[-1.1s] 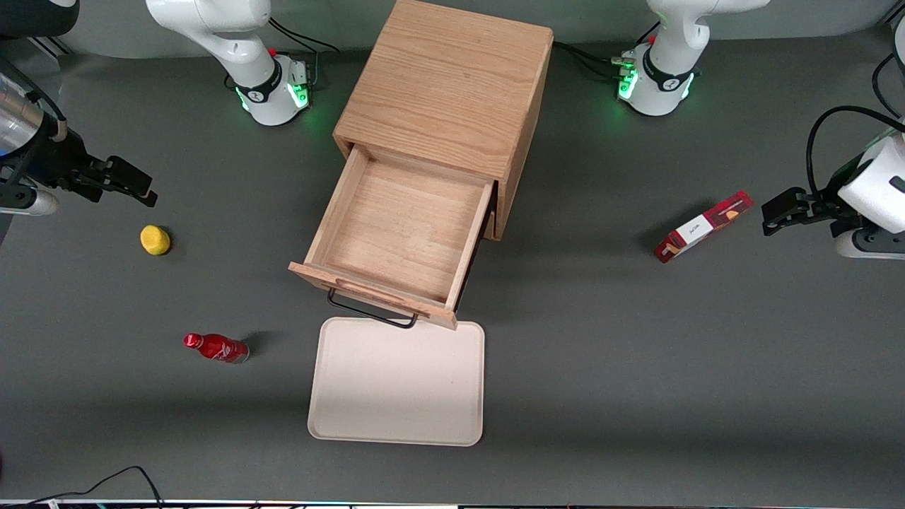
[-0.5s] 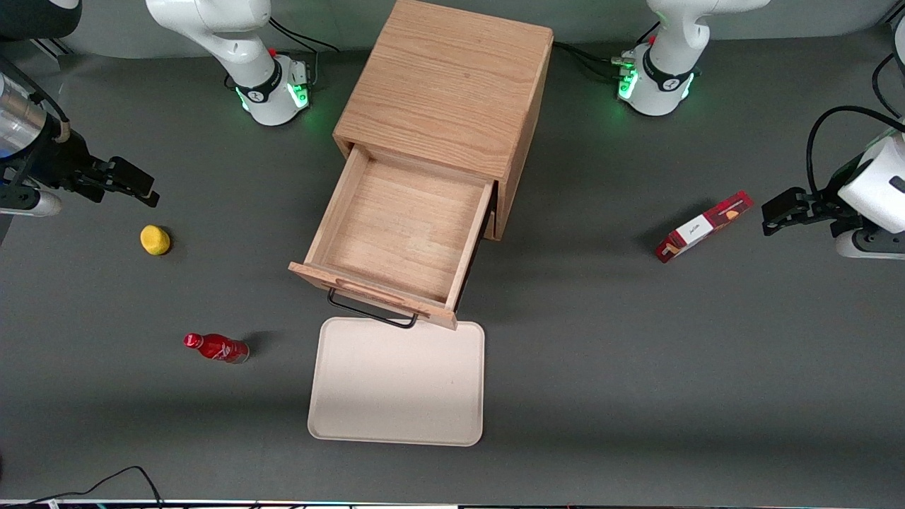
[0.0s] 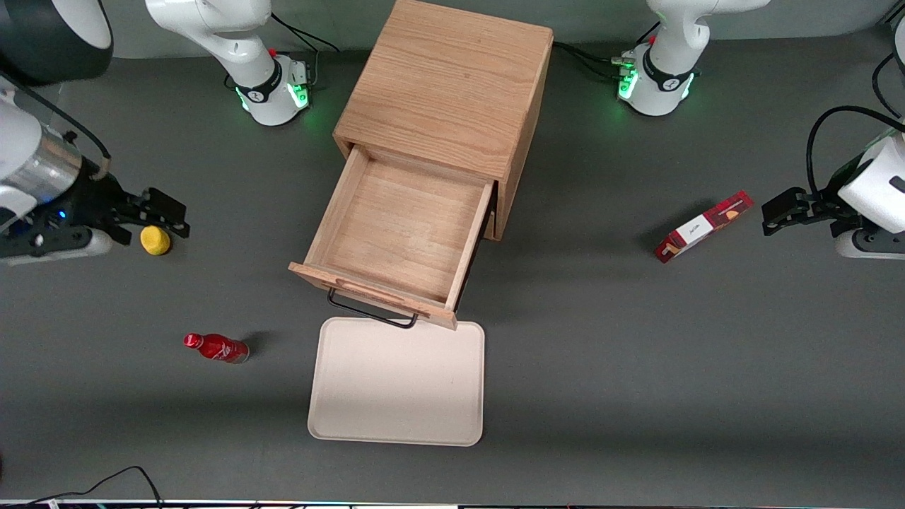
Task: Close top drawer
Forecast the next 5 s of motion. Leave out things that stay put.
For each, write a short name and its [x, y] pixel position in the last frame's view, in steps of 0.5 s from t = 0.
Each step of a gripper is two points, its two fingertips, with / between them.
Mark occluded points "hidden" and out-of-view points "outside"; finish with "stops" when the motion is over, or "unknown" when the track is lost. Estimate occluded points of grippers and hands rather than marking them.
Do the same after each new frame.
wooden top drawer: [399, 235] [399, 235] [399, 235] [399, 235] [399, 235] [399, 235] [399, 235] [400, 233] [403, 224] [407, 213] [412, 201]
gripper: [133, 240]/[186, 233] [174, 305]/[227, 284] [237, 336]/[281, 301] [295, 347]/[329, 306] [312, 353]/[340, 310] [325, 350]/[349, 308] [338, 344]/[360, 301] [342, 342]/[363, 301] [355, 335]/[375, 294] [370, 321]/[390, 280] [371, 302]/[390, 260]

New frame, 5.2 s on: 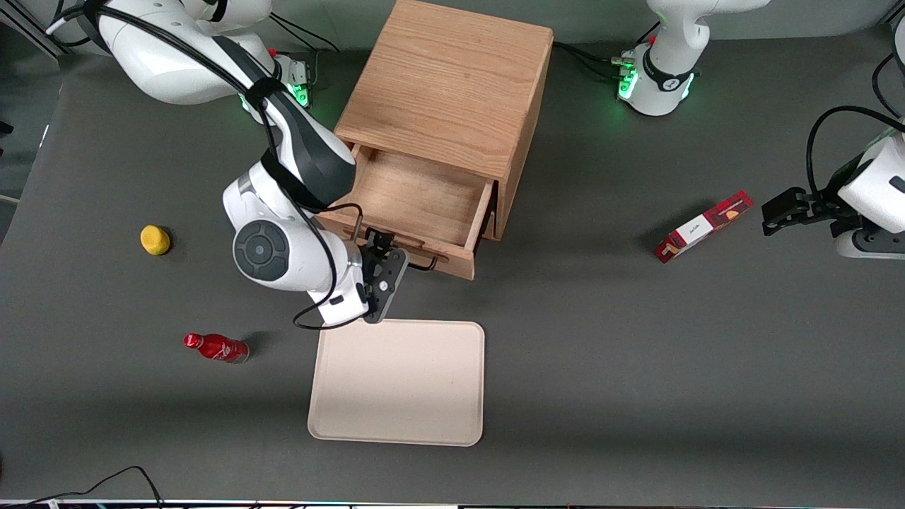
wooden top drawer: [414, 195] [420, 179] [426, 162] [431, 148] [435, 140] stops
gripper: [373, 293]/[392, 252] [380, 277]/[398, 235] [389, 255]/[406, 214] [400, 239]/[416, 198] [406, 230]/[422, 190] [408, 227]/[425, 187] [404, 223]/[421, 182] [380, 213]/[402, 169] [273, 241]/[314, 203] [163, 231]/[216, 218] [96, 209]/[146, 209]

